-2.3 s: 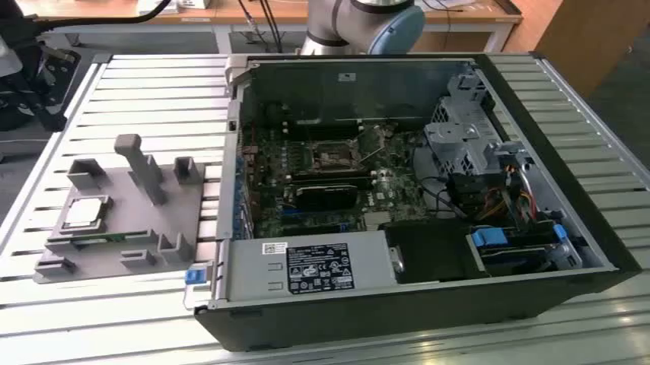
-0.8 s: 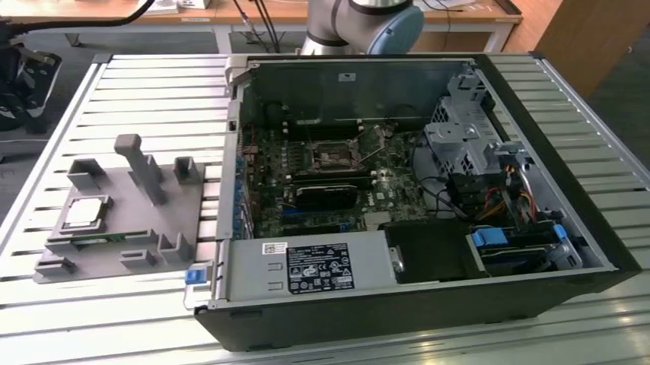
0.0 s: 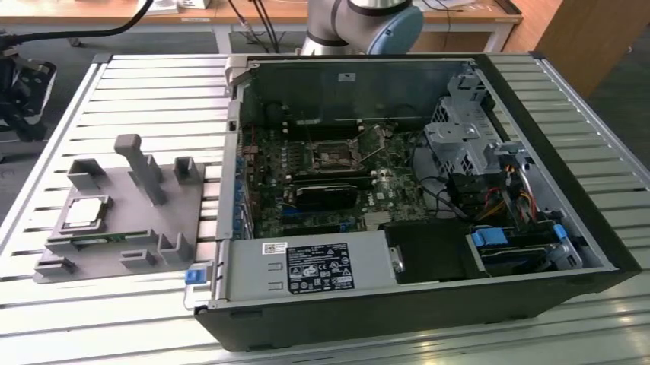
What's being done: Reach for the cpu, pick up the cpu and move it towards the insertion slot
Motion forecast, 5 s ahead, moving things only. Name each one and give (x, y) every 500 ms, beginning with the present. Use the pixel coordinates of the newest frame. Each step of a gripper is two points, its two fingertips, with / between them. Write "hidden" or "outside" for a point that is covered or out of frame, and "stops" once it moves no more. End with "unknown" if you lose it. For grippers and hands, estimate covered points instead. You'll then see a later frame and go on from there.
gripper: (41, 132)/(40, 132) (50, 137)/(29, 138) (58, 141)/(20, 143) (64, 145)/(15, 147) (66, 150)/(18, 153) (68, 154)/(21, 157) (69, 157)/(22, 159) (70, 160)/(23, 162) (72, 162)/(26, 165) (74, 166)/(29, 168) (76, 169)/(31, 171)

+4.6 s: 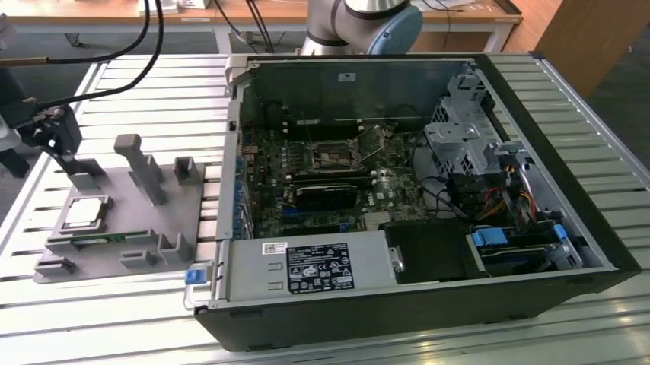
gripper: (75, 167)/(29, 169) (76, 169)/(31, 171) (77, 171)/(32, 173) (76, 172)/(32, 175) (76, 173)/(31, 176) (76, 176)/(32, 178) (78, 178)/(34, 181) (80, 180)/(37, 182) (84, 182)/(41, 185) stops

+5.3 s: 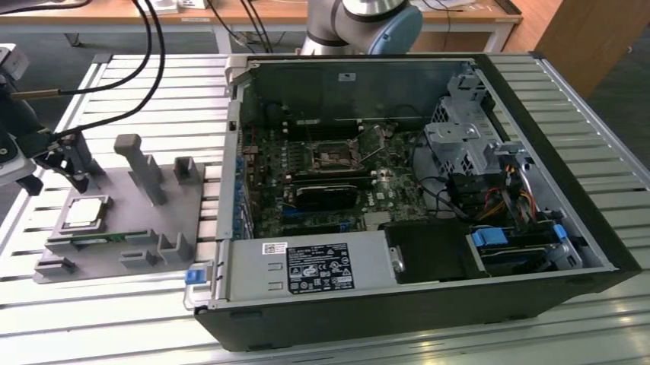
gripper: (86, 184)/(44, 187) (87, 185)/(44, 188) (88, 186)/(46, 189) (89, 188)/(47, 191) (90, 189)/(48, 192) (91, 190)/(50, 193) (92, 191)/(51, 194) stops

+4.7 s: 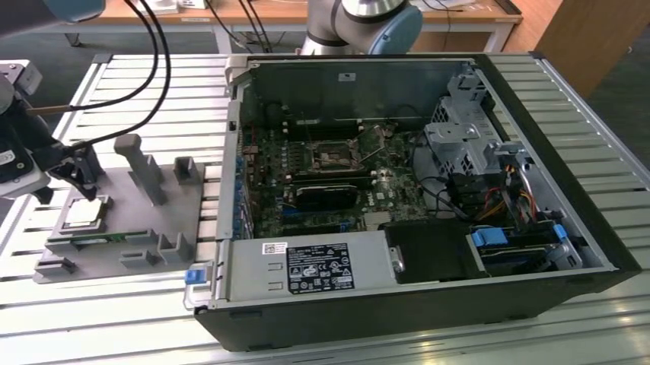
gripper: (95, 193)/(54, 196) (96, 194)/(56, 198) (97, 196)/(57, 199) (98, 197)/(58, 200) (99, 198)/(59, 201) (102, 198)/(57, 202) (104, 201)/(60, 204) (105, 202)/(61, 206) stops

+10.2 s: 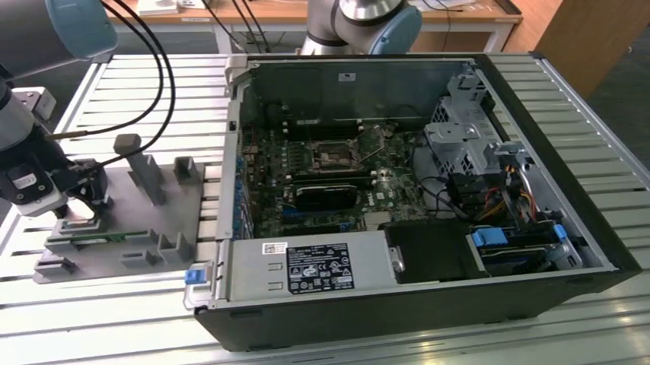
silver square CPU: (81, 209) (80, 208) (78, 206) (77, 205) (75, 203) (74, 202) (72, 200) (70, 199) (69, 197) stops
gripper: (101, 208)/(70, 211) (100, 207)/(69, 210) (99, 206)/(68, 209) (98, 204)/(66, 207) (97, 202)/(65, 205) (95, 201)/(63, 204) (94, 199)/(61, 202) (93, 198)/(60, 201) (92, 197)/(59, 200) (90, 195)/(57, 198) (88, 193)/(55, 196)

